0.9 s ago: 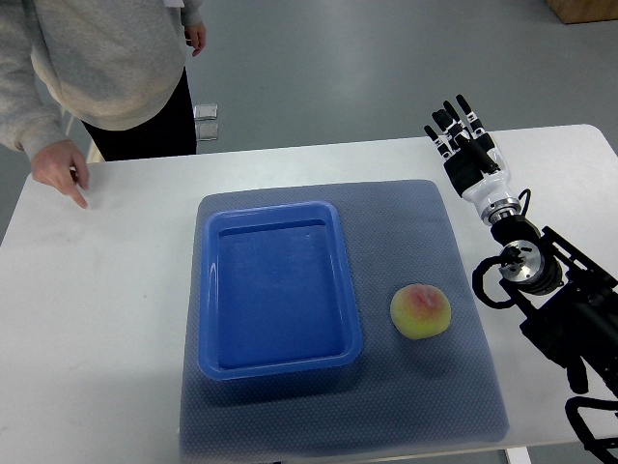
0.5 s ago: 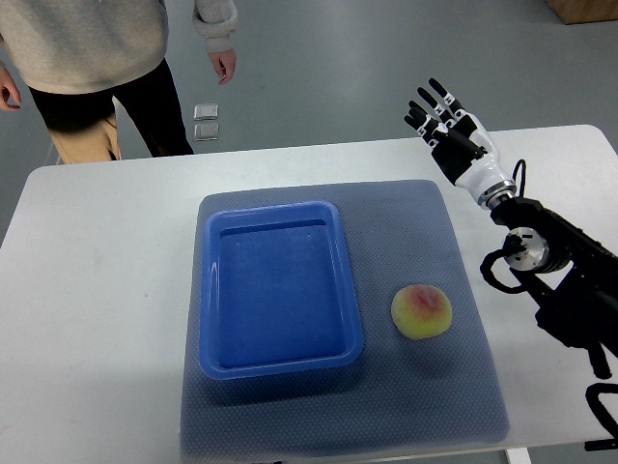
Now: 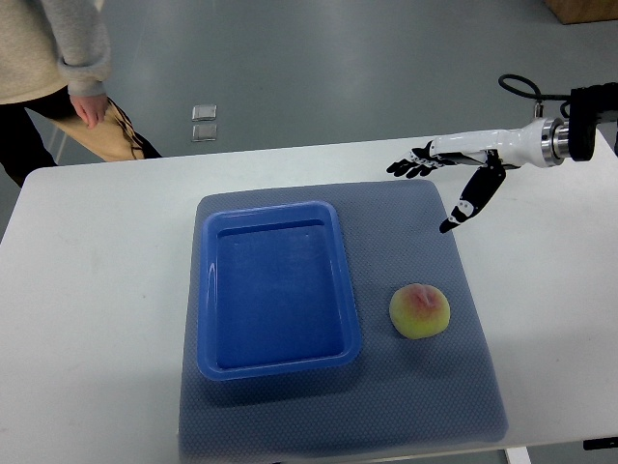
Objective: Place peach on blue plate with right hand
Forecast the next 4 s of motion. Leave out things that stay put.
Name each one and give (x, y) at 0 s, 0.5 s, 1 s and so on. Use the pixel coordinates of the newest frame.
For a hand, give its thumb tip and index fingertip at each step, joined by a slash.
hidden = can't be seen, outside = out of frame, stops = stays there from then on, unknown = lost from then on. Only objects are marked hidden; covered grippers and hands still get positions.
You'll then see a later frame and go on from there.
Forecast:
yellow-red peach: (421, 311) (421, 311) (421, 298) (402, 277) (309, 220) (285, 253) (271, 272) stops
black and white robot hand: (442, 230)/(390, 171) (444, 307)/(392, 249) (435, 310)/(392, 260) (408, 300)/(373, 257) (314, 244)/(279, 199) (295, 274)/(256, 222) (293, 239)/(267, 176) (379, 151)/(369, 90) (482, 133)/(468, 87)
human hand on the right: (86, 121)/(91, 128) (1, 127)/(4, 132) outside outside (0, 113)/(2, 120) (0, 108)/(3, 114) (2, 115)/(4, 121) (2, 138)/(4, 145) (0, 152)/(1, 160)

